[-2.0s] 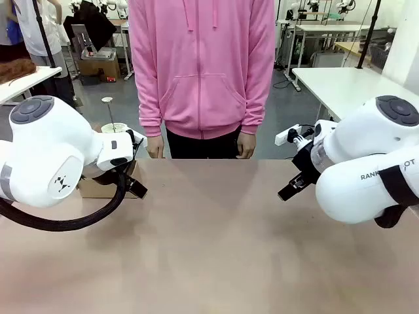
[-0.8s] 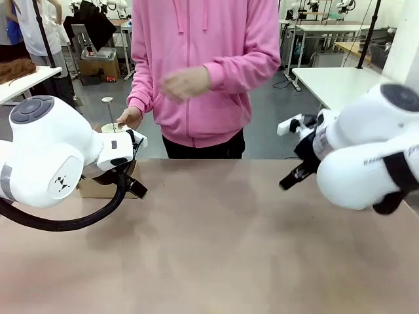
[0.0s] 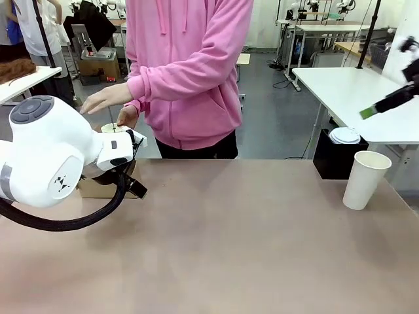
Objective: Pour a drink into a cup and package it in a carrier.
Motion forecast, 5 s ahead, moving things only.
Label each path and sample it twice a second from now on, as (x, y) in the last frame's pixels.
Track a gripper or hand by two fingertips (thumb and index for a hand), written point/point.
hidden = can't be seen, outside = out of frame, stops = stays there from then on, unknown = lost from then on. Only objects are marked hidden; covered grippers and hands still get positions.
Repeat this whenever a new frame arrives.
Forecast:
glass French press: (117, 148) (117, 148) (117, 148) (117, 148) (117, 148) (117, 148) (121, 141) (131, 124) (132, 111) (128, 99) (139, 101)
white paper cup: (365, 180) (365, 180) (365, 180) (365, 180) (365, 180) (365, 180) (364, 179) (362, 178) (360, 178) (359, 178) (321, 152)
hand on the right: (89, 113)/(81, 112) (87, 114)/(77, 111) (90, 120)/(81, 116) (94, 122)/(84, 120) (101, 129)/(89, 125) (104, 132)/(92, 128) (110, 125)/(99, 121) (123, 104)/(111, 102) (128, 86)/(114, 86) (127, 71)/(111, 70) (141, 74)/(126, 71)
robot's right gripper: (373, 110)/(360, 115) (402, 128)/(395, 134) (403, 129)/(396, 136) (406, 142)/(403, 150) (395, 161)/(398, 172) (381, 170)/(385, 182) (370, 173)/(372, 185) (355, 172)/(356, 184) (350, 175)/(351, 186) (349, 175)/(350, 185) (328, 153)/(322, 159)

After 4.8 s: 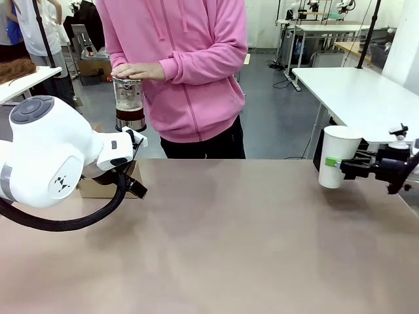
glass French press: (129, 103) (155, 97) (183, 92) (212, 99) (228, 111) (231, 113) (233, 113) (234, 112) (235, 112) (228, 114) (217, 117)
white paper cup: (338, 156) (296, 146) (261, 140) (260, 144) stops
hand on the left: outside outside (174, 68)/(171, 81) (203, 75)/(201, 87) (226, 88)/(222, 96) (235, 89)/(231, 97) (241, 87)/(237, 97) (247, 85)/(244, 96) (250, 84)/(247, 96) (233, 88)/(230, 100) (211, 94)/(208, 104)
hand on the right: (129, 77)/(113, 75) (160, 69)/(146, 66) (194, 63)/(181, 58) (214, 63)/(219, 68) (232, 72)/(245, 83) (240, 80)/(254, 93) (246, 87)/(260, 101) (251, 94)/(266, 110) (252, 94)/(268, 110) (237, 88)/(249, 102) (217, 82)/(225, 90)
robot's right gripper: (340, 162)/(336, 169) (288, 139)/(279, 143) (258, 138)/(247, 143) (257, 143)/(245, 148) stops

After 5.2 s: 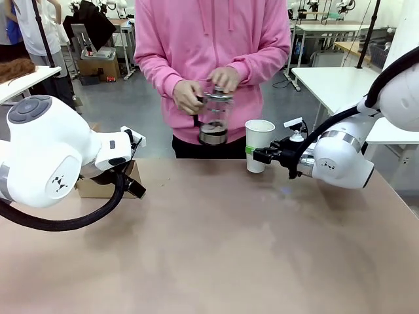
glass French press: (213, 118) (145, 133) (118, 148) stops
white plastic lid: hidden hidden hidden hidden hidden hidden hidden hidden (304, 91) (286, 107) (269, 123)
hand on the left: (202, 96)/(200, 106) (143, 109)/(140, 120) outside outside (147, 156)/(142, 162) (161, 158)/(156, 164) (178, 157)/(173, 164) (206, 148)/(205, 157) (238, 133)/(236, 154) (242, 135)/(243, 160) (247, 136)/(250, 166)
hand on the right: (209, 79)/(215, 86) (150, 109)/(136, 107) (122, 124)/(108, 121) (122, 126)/(104, 125) (219, 132)/(221, 140) (248, 139)/(251, 148) (321, 113)/(335, 110) (327, 115)/(336, 123) (292, 84)/(306, 97) (272, 102)/(287, 113) (252, 121)/(268, 130)

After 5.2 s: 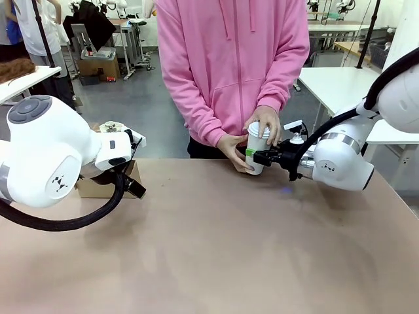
glass French press: (116, 149) (116, 149) (116, 149) (117, 149) (165, 138) (226, 123) (297, 97) hidden hidden (232, 27) (232, 27)
white paper cup: (258, 148) (258, 147) (258, 147) (258, 145) (262, 107) (266, 70) (271, 70) stops
white plastic lid: (262, 130) (262, 128) (262, 128) (262, 125) (265, 80) (269, 35) (274, 34) stops
hand on the left: (248, 137)/(253, 169) (208, 142)/(205, 163) (137, 141)/(140, 148) (110, 121)/(118, 132) (158, 116)/(160, 126) (218, 107)/(215, 116) (292, 90)/(291, 99) outside outside outside outside
hand on the right: (244, 128)/(260, 137) (253, 120)/(267, 128) (253, 136)/(256, 144) (250, 135)/(252, 143) (251, 134)/(252, 140) (252, 133)/(252, 138) outside outside outside outside outside
robot's left gripper: (144, 197)/(122, 182) (144, 197)/(122, 182) (144, 197)/(122, 182) (144, 197)/(122, 182) (144, 197)/(122, 182) (144, 196)/(122, 182) (144, 196)/(122, 182) (144, 196)/(122, 182) (138, 183)/(116, 170) (116, 128)/(88, 119) (110, 124)/(81, 118)
robot's right gripper: (258, 146)/(246, 151) (257, 145)/(246, 150) (257, 145)/(246, 150) (257, 145)/(246, 150) (259, 103)/(246, 107) (266, 67)/(251, 71) (268, 70)/(254, 74) stops

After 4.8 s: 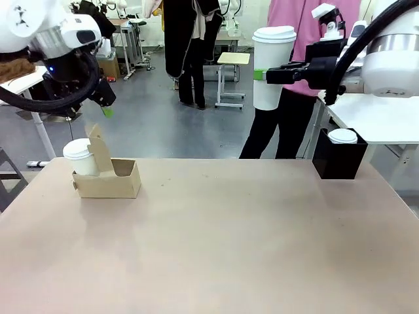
cardboard cup carrier: (107, 173) (107, 173) (107, 173) (107, 173) (107, 173) (137, 167) (168, 161) (204, 201) (216, 217) stops
white lidded paper cup: (86, 165) (86, 165) (86, 165) (86, 165) (86, 165) (115, 158) (144, 152) (181, 189) (195, 208) stops
hand on the left: outside outside outside outside (252, 90)/(248, 95) (227, 93)/(224, 97) (202, 96)/(199, 100) outside (193, 122)/(190, 125) (174, 141)/(171, 145) (163, 149)/(160, 155)
hand on the right: outside outside outside (293, 87)/(295, 91) (287, 90)/(285, 94) outside outside (264, 119)/(263, 124) (261, 126)/(261, 131) (251, 139)/(249, 143) (249, 141)/(247, 146)
robot's left gripper: (110, 116)/(80, 109) (107, 138)/(92, 136) (108, 137)/(91, 135) (100, 136)/(100, 136) (100, 137)/(99, 136) (100, 112)/(100, 112) (159, 110)/(158, 110) (204, 154)/(204, 154) (220, 178)/(219, 178) (224, 180)/(223, 180) (242, 176)/(206, 174)

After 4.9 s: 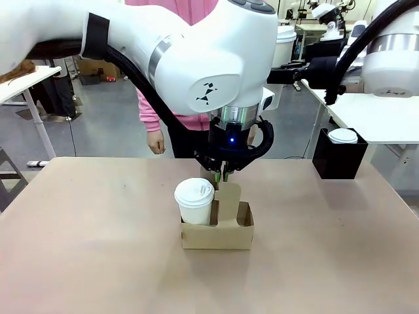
white paper cup: (271, 70) (270, 93) (269, 117) (266, 128) (261, 136) (250, 159) (248, 175) (246, 187) (242, 198) (239, 206) (238, 209)
white plastic lid: (274, 34) (274, 60) (273, 85) (270, 98) (265, 107) (254, 130) (251, 146) (248, 160) (244, 173) (240, 184) (239, 189)
hand on the left: (163, 148)/(160, 154) (164, 152)/(161, 158) (165, 156)/(161, 162) (170, 156)/(166, 162) (176, 154)/(172, 159) (181, 151)/(178, 156) (184, 150)/(180, 155) stops
hand on the right: (249, 141)/(247, 146) outside outside outside outside (272, 147)/(270, 154) (268, 150)/(267, 156) (266, 152)/(265, 157) stops
robot's left gripper: (227, 179)/(219, 179) (235, 158)/(211, 157) (184, 121)/(159, 117) (169, 132)/(153, 121) (161, 131)/(146, 121) (133, 146)/(126, 130) (116, 175)/(114, 157) (110, 177)/(108, 160) stops
robot's right gripper: (268, 70)/(254, 74) (273, 91)/(264, 96) (262, 113)/(265, 121) (254, 130)/(257, 140) (247, 133)/(254, 144) (236, 158)/(247, 171) (235, 172)/(247, 186) (229, 185)/(242, 200) (227, 196)/(239, 211) (225, 207)/(237, 223) (227, 203)/(242, 223)

